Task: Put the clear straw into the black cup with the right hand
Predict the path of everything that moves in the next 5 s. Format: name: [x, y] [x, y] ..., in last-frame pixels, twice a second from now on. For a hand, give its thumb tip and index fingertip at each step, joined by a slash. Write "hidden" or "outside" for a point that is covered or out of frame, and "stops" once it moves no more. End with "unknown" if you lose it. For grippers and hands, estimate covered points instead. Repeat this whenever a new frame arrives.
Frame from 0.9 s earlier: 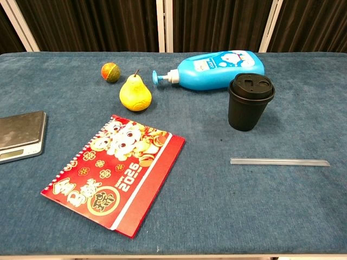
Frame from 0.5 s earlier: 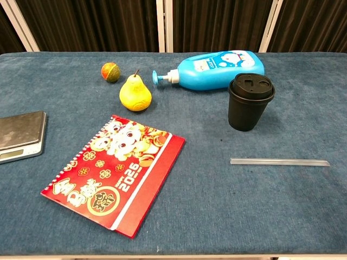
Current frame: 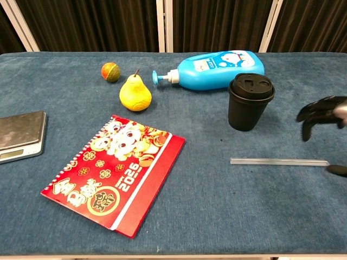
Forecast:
clear straw: [280, 162] [280, 162] [280, 162] [278, 151] [275, 101] [277, 23] [262, 26] [261, 40] [263, 53] [264, 77] [264, 82]
right hand: [327, 168]/[305, 140] [282, 166]/[267, 147] [275, 169]/[265, 156] [270, 158]/[266, 149] [277, 106]/[268, 92] [268, 17]/[256, 13] [256, 21]/[246, 17] [254, 34]/[244, 30] [260, 42]/[245, 42] [288, 29]/[271, 20] outside

